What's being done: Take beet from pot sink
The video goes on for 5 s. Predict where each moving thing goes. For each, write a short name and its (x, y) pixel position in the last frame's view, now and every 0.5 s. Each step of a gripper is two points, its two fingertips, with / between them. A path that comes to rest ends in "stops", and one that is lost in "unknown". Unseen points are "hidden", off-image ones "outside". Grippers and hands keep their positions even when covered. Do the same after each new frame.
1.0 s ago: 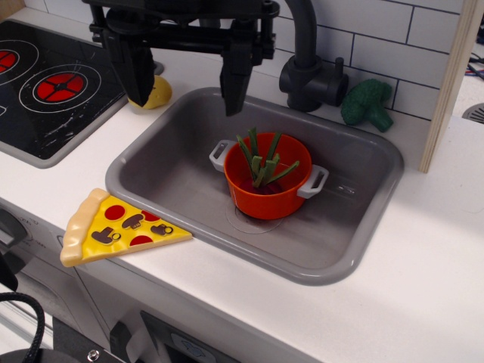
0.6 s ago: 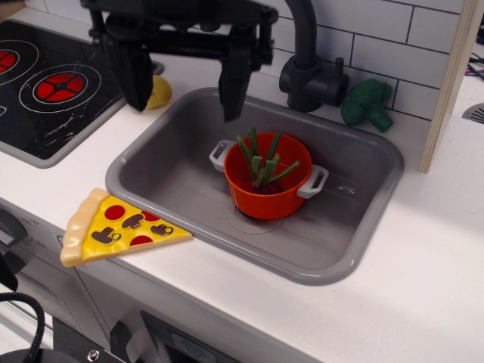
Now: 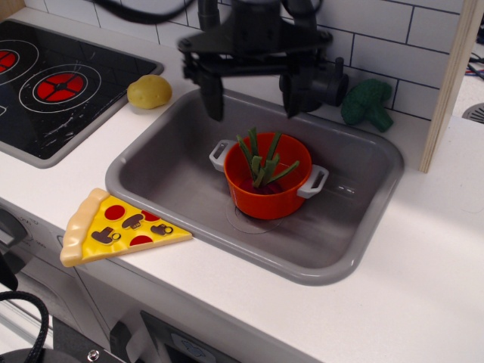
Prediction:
purple beet with green stalks: (263, 172) (263, 172) (263, 172) (267, 166) (277, 126) (285, 132) (295, 171) (312, 206) (327, 219) (313, 224) (310, 225)
black two-finger gripper: (216, 119)/(292, 116) (230, 134)/(294, 129) (237, 151)/(294, 148) (266, 151)/(286, 148) (271, 104)/(290, 101) (273, 102)/(292, 99) (282, 136)/(299, 133) (301, 174)/(318, 170) (317, 189)/(334, 184) (304, 177)/(359, 167) (301, 172)/(366, 161)

